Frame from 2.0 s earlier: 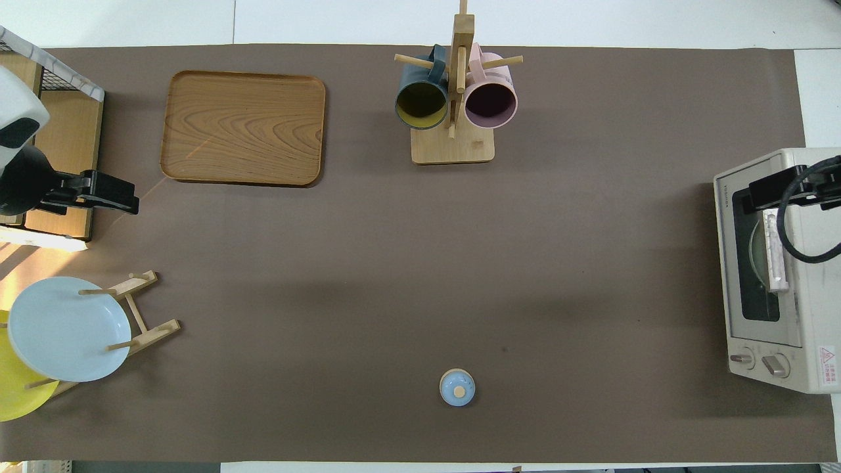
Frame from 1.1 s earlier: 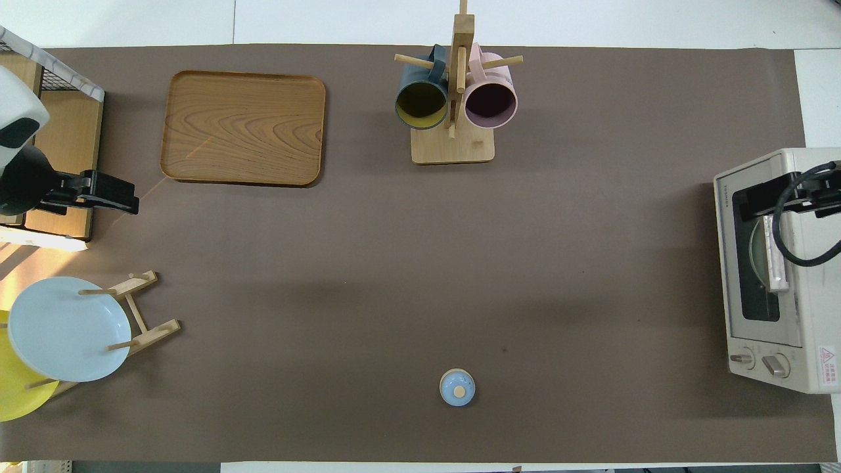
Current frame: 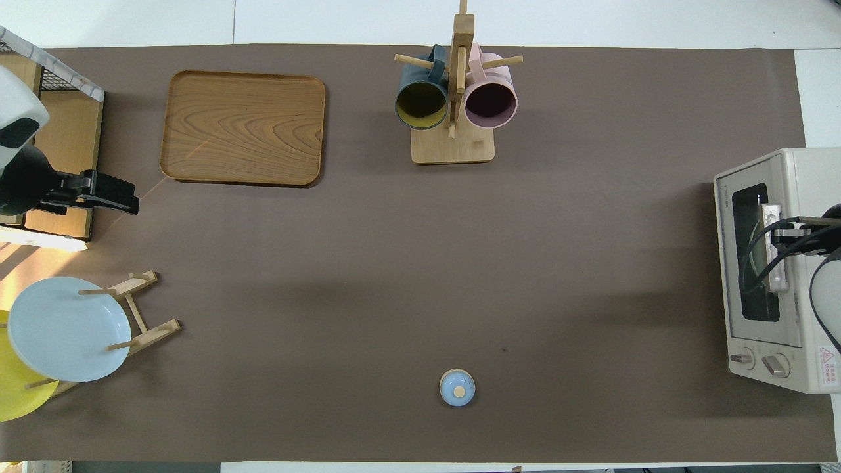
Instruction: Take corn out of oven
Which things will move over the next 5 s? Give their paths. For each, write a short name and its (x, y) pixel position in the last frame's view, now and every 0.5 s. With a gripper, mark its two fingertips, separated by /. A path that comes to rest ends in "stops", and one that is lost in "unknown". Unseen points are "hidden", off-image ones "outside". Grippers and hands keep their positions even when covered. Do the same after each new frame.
toaster oven door: (758, 250) (758, 250) (756, 250) (733, 251) (707, 252) (694, 255) (685, 257) stops
pale green plate: (794, 252) (794, 252) (794, 252) (794, 252) hidden hidden hidden hidden hidden hidden (747, 249)
yellow corn cob: hidden hidden hidden (781, 244) hidden hidden hidden hidden hidden hidden (737, 244)
robot's right gripper: (779, 251)/(779, 251) (775, 254)/(774, 254) (768, 255)/(767, 255) (726, 255)/(726, 255) (678, 253)/(677, 253) (649, 247)/(649, 247) (631, 249)/(631, 249) (625, 246)/(624, 246) (644, 231)/(641, 230) (703, 247)/(678, 244) (709, 261)/(685, 260)

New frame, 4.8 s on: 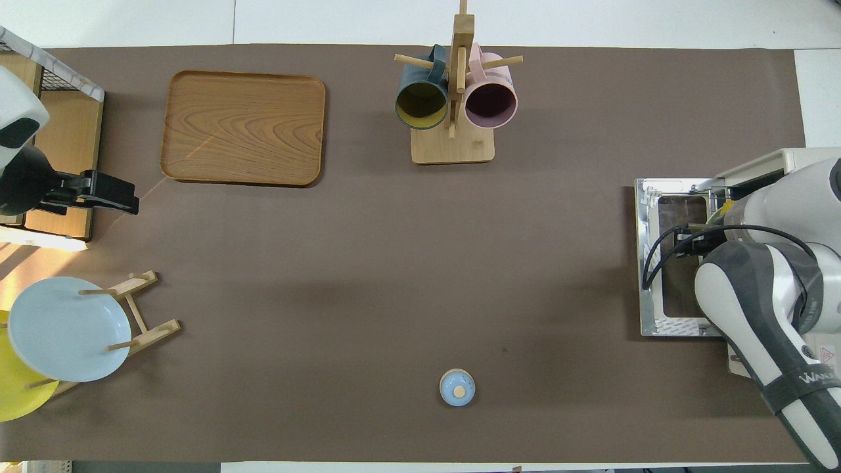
pale green plate: (750, 248) (744, 251) (733, 251) (710, 246) hidden (479, 255) (470, 255) stops
yellow corn cob: (737, 244) hidden hidden hidden hidden (491, 258) hidden hidden (480, 258) stops
robot's left gripper: (129, 204)/(61, 205) (129, 204)/(61, 205) (129, 204)/(61, 205) (129, 204)/(61, 205) (129, 204)/(61, 205) (129, 204)/(61, 205) (133, 204)/(64, 205) (167, 210)/(100, 207) (314, 246)/(256, 231) (440, 284)/(387, 267) (492, 273)/(443, 256)
robot's right gripper: (702, 256)/(677, 253) (704, 264)/(699, 264) (675, 257)/(673, 257) (605, 244)/(603, 244) (473, 248)/(471, 248) (425, 252)/(424, 252) (444, 246)/(426, 244) (561, 216)/(560, 216) (596, 245)/(595, 245) (616, 262)/(616, 261) (631, 262)/(630, 262)

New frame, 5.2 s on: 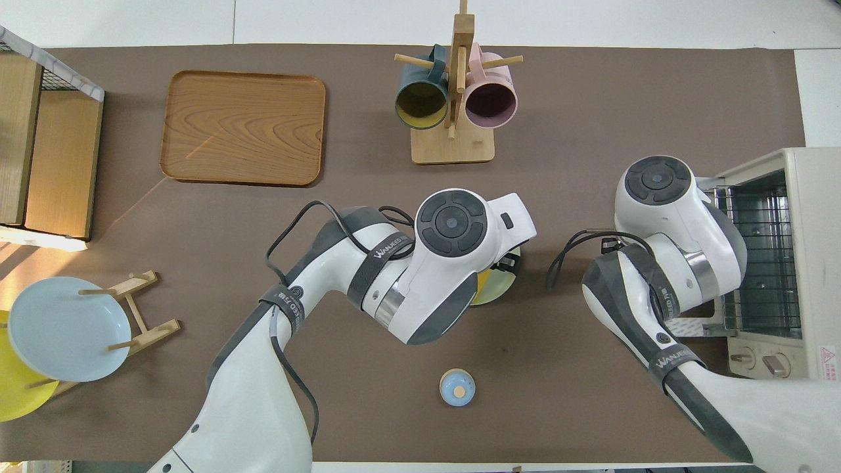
toaster oven door: (683, 258) (727, 251) (751, 250) (755, 250) stops
yellow corn cob: (480, 258) (480, 258) (480, 258) (477, 255) (471, 250) (421, 238) (280, 147) (231, 108) (229, 111) stops
robot's left gripper: (499, 261)/(451, 245) (510, 272)/(465, 254) (501, 272)/(458, 255) (489, 264)/(449, 248) (479, 261)/(455, 252) (408, 221)/(379, 217) (274, 144)/(246, 149) (252, 104)/(227, 109) (248, 110)/(223, 115) (236, 108)/(188, 113) (155, 115)/(89, 121)
robot's right gripper: (636, 262)/(635, 262) (718, 254)/(717, 254) (756, 253)/(753, 253) (780, 256)/(772, 256) (791, 235)/(752, 235) (802, 211)/(733, 213) (799, 209)/(729, 212) stops

